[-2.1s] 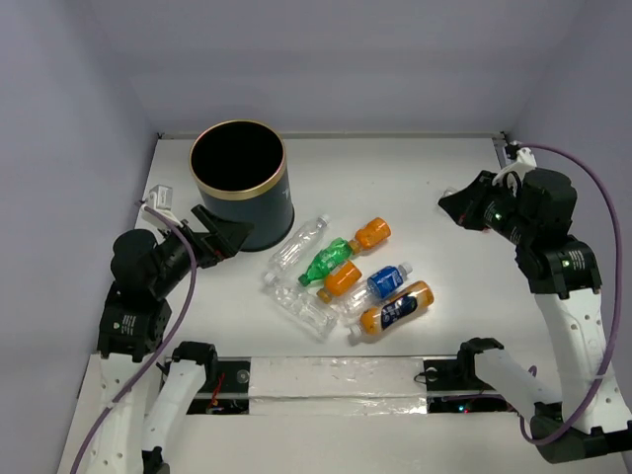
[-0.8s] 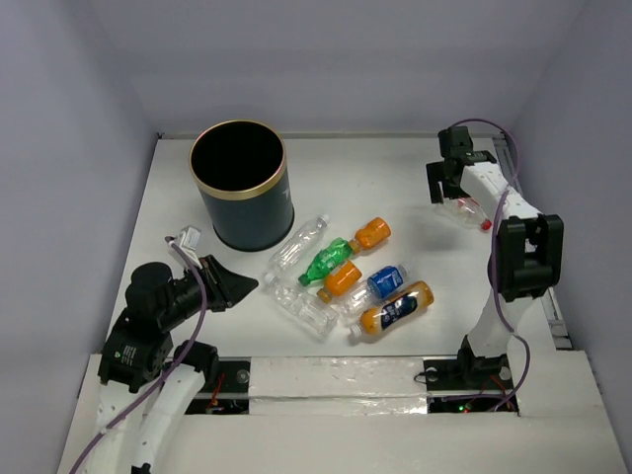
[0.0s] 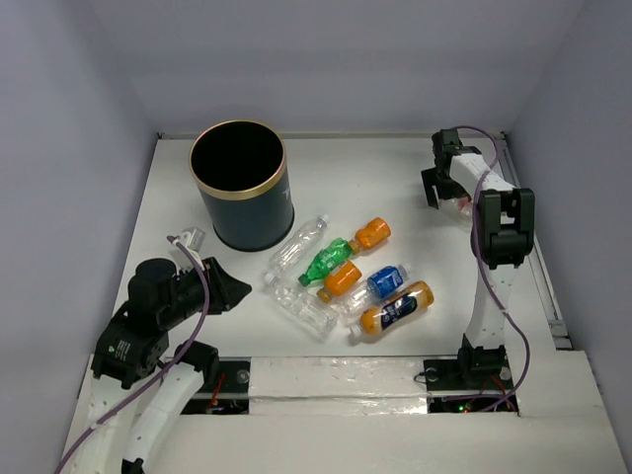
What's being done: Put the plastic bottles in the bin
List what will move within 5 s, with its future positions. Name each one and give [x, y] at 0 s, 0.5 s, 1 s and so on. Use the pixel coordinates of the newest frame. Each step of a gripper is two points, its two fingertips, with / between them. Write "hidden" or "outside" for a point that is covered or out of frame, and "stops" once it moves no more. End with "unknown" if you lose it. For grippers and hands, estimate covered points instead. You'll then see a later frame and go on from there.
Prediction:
clear bottle with red cap: [462, 210] [460, 226] [422, 179] [300, 111] [240, 122] [235, 187] hidden hidden hidden hidden hidden
clear bottle with white cap: [301, 305] [301, 305] [301, 305] [301, 305] [301, 305] [301, 305] [301, 305] [301, 305] [301, 304] [300, 302] [294, 278]
left gripper: [252, 288]/[252, 288] [258, 281]/[258, 283] [265, 283]/[265, 285] [273, 290]/[273, 292] [280, 289]/[280, 291] [283, 288]/[282, 291] [287, 284]/[286, 287] [293, 280]/[288, 288] [298, 281]/[281, 294] [296, 278]/[283, 291] [291, 254]/[275, 267]
right gripper: [432, 207]/[458, 199] [435, 207]/[464, 205] [408, 151]/[435, 158] [296, 68]/[318, 87] [236, 85]/[256, 107] [220, 129]/[239, 148] [290, 146]/[292, 148] [322, 234]/[324, 236] [333, 260]/[335, 262] [346, 272]/[352, 278] [359, 266]/[376, 280]

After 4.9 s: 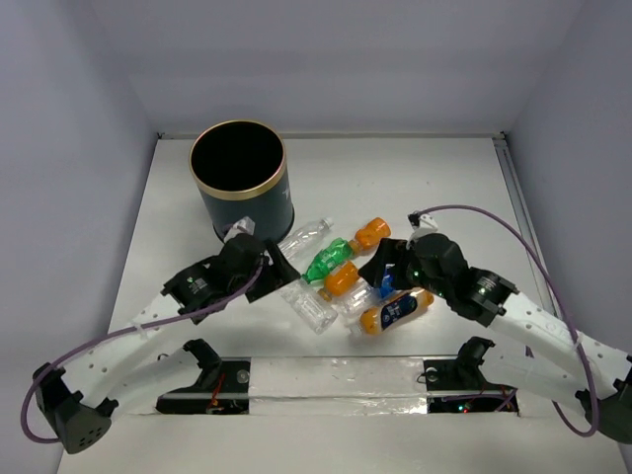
clear bottle with white cap: [303, 300] [270, 218] [237, 136] [235, 148] [235, 167] [235, 184] stops
small orange bottle: [370, 235] [370, 235] [370, 235] [370, 232] [370, 229] [371, 215] [312, 119] [261, 159] hidden hidden hidden
left gripper: [299, 276]/[283, 288] [268, 195]/[253, 210] [236, 114]/[223, 132] [263, 154]/[253, 174] [297, 206]/[291, 229] [326, 250]/[324, 276] [310, 269]/[307, 286] [313, 281]/[307, 296] [341, 286]/[334, 302] [405, 291]/[390, 318] [426, 298]/[417, 332]
right gripper: [358, 272]/[375, 286] [361, 252]/[380, 263] [363, 233]/[384, 241] [365, 226]/[385, 235] [366, 220]/[385, 231] [371, 204]/[389, 219] [310, 112]/[328, 132] [253, 118]/[273, 136] [292, 135]/[303, 146] [402, 167]/[403, 169] [440, 192]/[441, 195]

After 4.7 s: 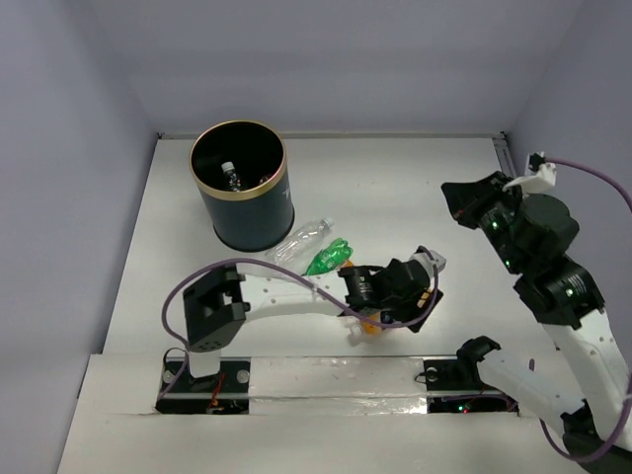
large orange bottle with navy label: [394, 310] [399, 317] [405, 308] [388, 260] [282, 149] [229, 105] [236, 135] [251, 168] hidden [249, 182] [249, 182]
clear bottle with blue label: [374, 290] [377, 294] [379, 298] [380, 301] [382, 302] [382, 302] [381, 303] [382, 307] [391, 283] [379, 204] [316, 174]
left gripper: [440, 293]/[418, 331] [413, 302]/[417, 332] [400, 296]/[417, 320] [381, 252]/[398, 270] [275, 145]/[299, 151] [220, 106]/[246, 107] [221, 117]/[247, 115] [262, 136]/[274, 144] [311, 181]/[301, 204] [309, 241]/[299, 258] [301, 257]/[292, 271]
right gripper: [441, 186]/[442, 188] [438, 198]/[439, 201] [441, 206]/[443, 208] [447, 212]/[450, 218] [414, 246]/[432, 260] [387, 272]/[415, 288] [380, 277]/[408, 295] [378, 280]/[404, 296] [386, 257]/[411, 271] [373, 180]/[401, 200] [305, 146]/[334, 167]

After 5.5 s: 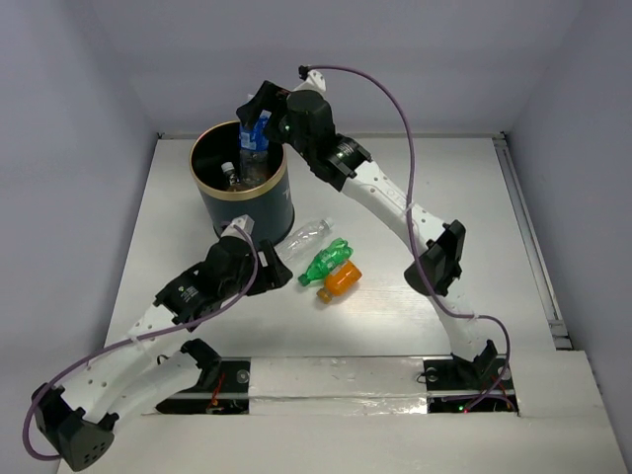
clear bottle with blue label: [254, 144] [251, 168] stops
clear bottle with white cap: [298, 244] [298, 244] [298, 244] [299, 244] [301, 245] [303, 245] [306, 184] [250, 141] [223, 140] [223, 151] [222, 151]
left gripper: [292, 274]/[286, 283] [296, 246]/[292, 259] [303, 231]/[314, 243] [307, 227]/[326, 239] [309, 227]/[329, 240] [311, 227]/[331, 240] [310, 162]/[333, 173] [245, 121]/[268, 125] [210, 124]/[233, 123] [221, 142]/[238, 144] [285, 174]/[276, 200]
right gripper: [238, 113]/[267, 135] [304, 139]/[317, 156] [353, 221]/[361, 232] [355, 260]/[369, 271] [347, 270]/[367, 281] [338, 280]/[364, 290] [331, 282]/[357, 294] [327, 281]/[353, 294] [328, 279]/[353, 292] [332, 276]/[356, 288] [336, 272]/[359, 283]

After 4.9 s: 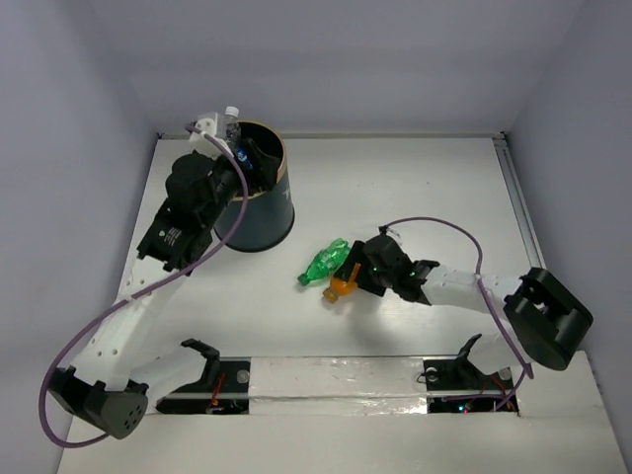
clear bottle with white cap: [222, 151] [222, 151] [222, 151] [222, 151] [223, 151] [223, 151] [223, 151] [223, 151] hidden [232, 158] [239, 160]
small orange bottle: [345, 280] [321, 221] [291, 151] [266, 126] [261, 174] [260, 175] [259, 175] stops
green bottle: [327, 261] [327, 261] [327, 261] [327, 261] [327, 261] [328, 263] [330, 265] [328, 206] [273, 140] [255, 167] [250, 172]
left gripper: [279, 161]/[273, 188] [290, 210]/[283, 230] [296, 256]/[292, 267] [303, 285]/[298, 292] [309, 285]/[301, 297] [319, 269]/[320, 283] [325, 257]/[339, 272] [322, 198]/[343, 208] [263, 125]/[288, 126] [246, 124]/[261, 139] [243, 110]/[239, 152]
right gripper: [336, 276]/[358, 286] [312, 218]/[334, 232] [281, 151]/[303, 167] [259, 119]/[279, 136] [268, 130]/[280, 146] [327, 173]/[334, 186] [381, 222]/[385, 229] [398, 243]/[400, 247] [386, 244]/[388, 248] [402, 234]/[403, 237] [448, 214]/[449, 216]

